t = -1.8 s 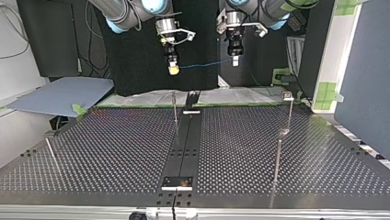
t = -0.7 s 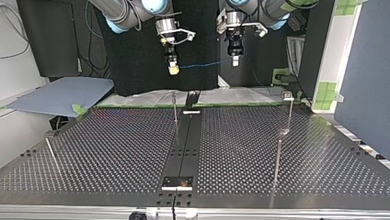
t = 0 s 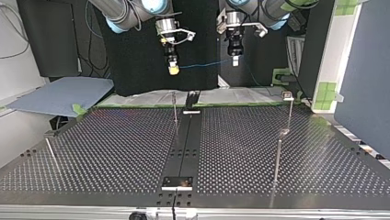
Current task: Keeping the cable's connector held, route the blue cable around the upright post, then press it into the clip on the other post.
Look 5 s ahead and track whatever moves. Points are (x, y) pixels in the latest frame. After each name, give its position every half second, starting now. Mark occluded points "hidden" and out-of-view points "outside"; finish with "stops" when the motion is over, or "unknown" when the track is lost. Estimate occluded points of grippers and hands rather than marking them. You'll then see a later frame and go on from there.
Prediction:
blue cable: (230, 60) (231, 60) (231, 59) (231, 58) (233, 59) (235, 61) (238, 65) (241, 73) (247, 86) (256, 101) (264, 117)
robot's left gripper: (235, 64) (235, 64) (237, 62) (237, 62) (237, 62) (239, 65) (245, 68) (252, 76) (258, 91) (274, 106) (289, 121)
robot's right gripper: (174, 70) (174, 70) (174, 70) (174, 70) (176, 65) (178, 64) (184, 73) (188, 87) (191, 98) (194, 112) (197, 127)

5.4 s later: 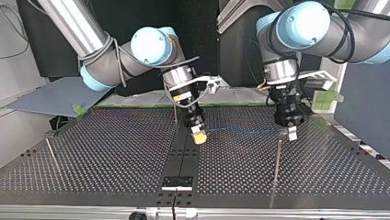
blue cable: (271, 129) (278, 143) (286, 157) (288, 162) (286, 162) (279, 162) (272, 162) (268, 161) (265, 160) (262, 159) (259, 159)
robot's left gripper: (292, 137) (303, 155) (322, 169) (320, 179) (315, 171) (300, 162) (285, 156) (280, 152) stops
robot's right gripper: (201, 135) (204, 146) (203, 148) (201, 146) (198, 146) (199, 139) (201, 130) (203, 122) (200, 106) (198, 95) (194, 87)

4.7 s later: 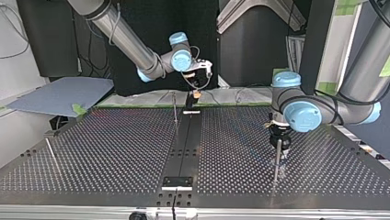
blue cable: (261, 159) (258, 159) (256, 159) (254, 158) (252, 158) (248, 157) (243, 154) (240, 152) stops
robot's right gripper: (197, 92) (193, 85) (184, 75) (176, 74) (172, 72) (166, 74) (160, 74) (154, 74) stops

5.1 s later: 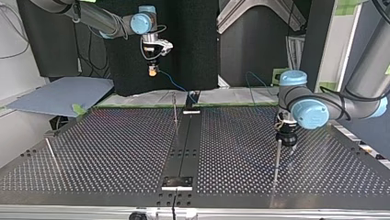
robot's left gripper: (285, 149) (290, 142) (282, 142) (281, 140) (285, 135) (287, 134) (284, 132) (288, 123) (302, 122) (299, 130) (283, 133)

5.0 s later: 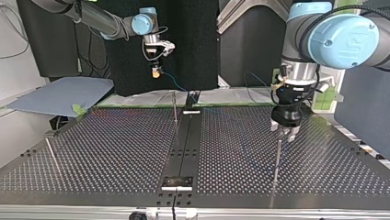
robot's left gripper: (283, 133) (288, 137) (287, 137) (288, 136) (289, 133) (283, 130) (264, 132) (238, 136) (234, 138) (245, 146) (245, 149)

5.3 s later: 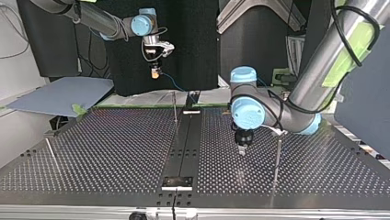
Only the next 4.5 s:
robot's left gripper: (244, 148) (244, 145) (243, 140) (239, 134) (230, 122) (224, 115) (219, 113) (208, 108) (197, 99) (187, 86)

